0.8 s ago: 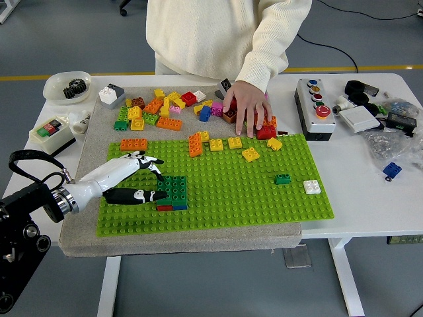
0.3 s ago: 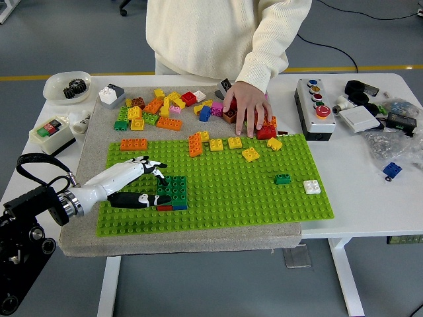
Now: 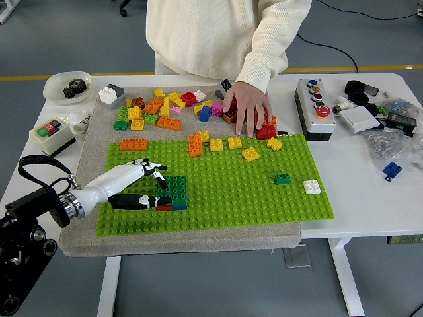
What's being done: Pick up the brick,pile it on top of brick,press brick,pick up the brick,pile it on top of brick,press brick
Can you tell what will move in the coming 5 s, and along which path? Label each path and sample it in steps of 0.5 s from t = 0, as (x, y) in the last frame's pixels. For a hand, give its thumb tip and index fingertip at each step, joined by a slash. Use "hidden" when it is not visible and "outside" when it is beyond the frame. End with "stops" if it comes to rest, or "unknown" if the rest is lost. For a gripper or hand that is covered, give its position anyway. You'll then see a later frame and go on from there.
white and black robot hand: (171, 200)/(167, 188) (172, 201)/(167, 190) (172, 204)/(169, 191) (171, 204)/(167, 191) (167, 190)/(165, 180) (159, 157)/(159, 148) (143, 128)/(142, 113) (130, 110)/(130, 95) (127, 108)/(125, 90) (126, 110)/(124, 89) (125, 112)/(123, 89)
human hand: (225, 112)/(238, 135) (225, 112)/(239, 135) (225, 112)/(239, 135) (224, 112)/(238, 135) (224, 112)/(239, 135) (204, 114)/(219, 137) (171, 75)/(179, 85) outside outside outside outside

